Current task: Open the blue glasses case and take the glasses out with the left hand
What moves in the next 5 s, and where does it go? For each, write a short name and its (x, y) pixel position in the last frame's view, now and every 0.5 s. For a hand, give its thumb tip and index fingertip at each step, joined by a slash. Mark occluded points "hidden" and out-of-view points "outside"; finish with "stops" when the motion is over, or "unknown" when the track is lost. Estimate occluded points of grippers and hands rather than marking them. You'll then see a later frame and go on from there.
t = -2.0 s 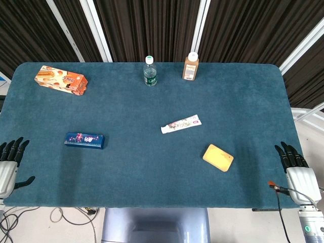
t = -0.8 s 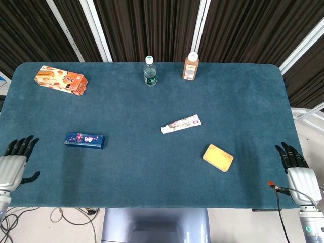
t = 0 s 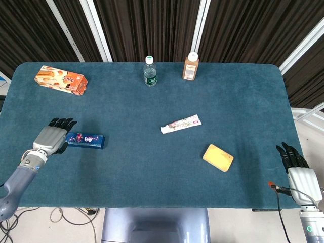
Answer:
blue glasses case: (85, 141) (85, 141) (85, 140) (91, 143) (93, 145) stops
left robot hand: (67, 143)/(76, 121) (69, 147)/(79, 128) (65, 153)/(74, 134) (71, 161)/(81, 141) (84, 173)/(99, 154) (92, 172)/(106, 152) (97, 169)/(110, 150) (93, 169)/(106, 145) (85, 161)/(95, 131) (83, 151)/(93, 125) (82, 150)/(93, 125)

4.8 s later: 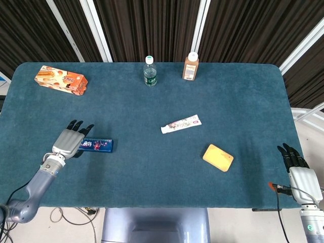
blue glasses case: (93, 145) (93, 145) (93, 145) (93, 145) (94, 145) (94, 144) (95, 143) (95, 142) (95, 141) (96, 138) (97, 136)
left robot hand: (83, 151)/(94, 125) (82, 150)/(92, 126) (82, 150)/(92, 127) (82, 150)/(92, 126) (83, 149)/(92, 126) (83, 149)/(92, 126) (83, 147)/(93, 125) (84, 143)/(92, 122) (88, 136)/(95, 115) (90, 133)/(96, 109) (86, 145)/(93, 119)

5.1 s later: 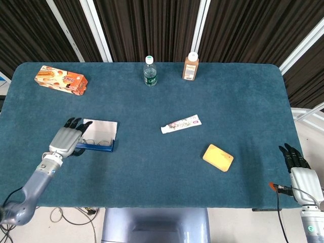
blue glasses case: (98, 135) (98, 135) (98, 135) (96, 140) (97, 149) (99, 156) (99, 158) (99, 158) (98, 161) (96, 167) (94, 172)
wire-rimmed glasses: (96, 143) (96, 143) (96, 143) (98, 147) (103, 152) (106, 155) (107, 157) (107, 157) (105, 158) (102, 158) (97, 162)
left robot hand: (85, 149)/(92, 122) (81, 158)/(90, 132) (78, 161)/(88, 136) (81, 169)/(93, 144) (89, 178)/(104, 153) (100, 183)/(116, 158) (108, 173)/(124, 149) (113, 162)/(129, 138) (106, 161)/(123, 137) (94, 161)/(109, 138) (84, 168)/(99, 143)

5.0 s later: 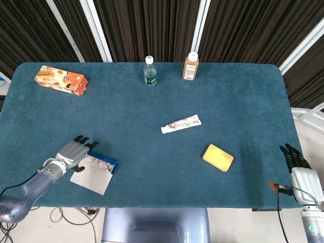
blue glasses case: (94, 172) (96, 178) (96, 179) (96, 179) (96, 179) (96, 179) (96, 179) (96, 179) (96, 179) (94, 176) (92, 169)
wire-rimmed glasses: (97, 162) (96, 168) (95, 169) (95, 169) (95, 169) (95, 169) (95, 169) (95, 169) (95, 169) (94, 166) (91, 159)
left robot hand: (84, 168)/(99, 143) (80, 175)/(95, 149) (77, 175)/(91, 148) (89, 166)/(98, 139) (93, 164)/(99, 143) (92, 167)/(96, 150) (93, 168)/(96, 155) (94, 167)/(96, 157) (94, 166)/(96, 158) (93, 163)/(95, 156) (90, 157)/(92, 150)

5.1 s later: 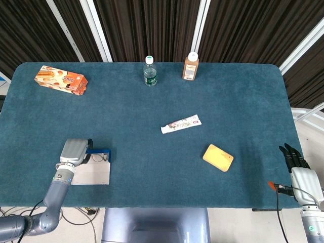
blue glasses case: (91, 167) (89, 154) (89, 152) (89, 154) (88, 154) (88, 152) stops
wire-rimmed glasses: (91, 157) (89, 144) (88, 143) (89, 146) (85, 166) stops
left robot hand: (89, 154)/(91, 148) (87, 142)/(89, 135) (87, 141)/(89, 134) (88, 143)/(90, 136) (87, 143)/(89, 136) (85, 141)/(87, 132) (84, 147)/(86, 129) (83, 164)/(85, 155) (82, 169)/(83, 162) stops

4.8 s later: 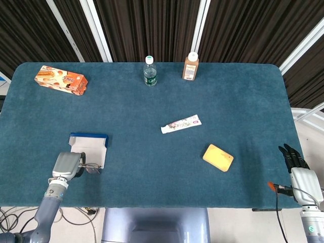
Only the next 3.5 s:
wire-rimmed glasses: (85, 168) (85, 168) (85, 168) (89, 165) (103, 160) (123, 160) (132, 158) (133, 157)
left robot hand: (83, 168)/(84, 163) (84, 168)/(85, 164) (84, 167)/(85, 165) (88, 165)/(89, 162) (102, 160)/(103, 157) (123, 159)/(124, 156) (126, 164)/(129, 154) (100, 163)/(102, 141)

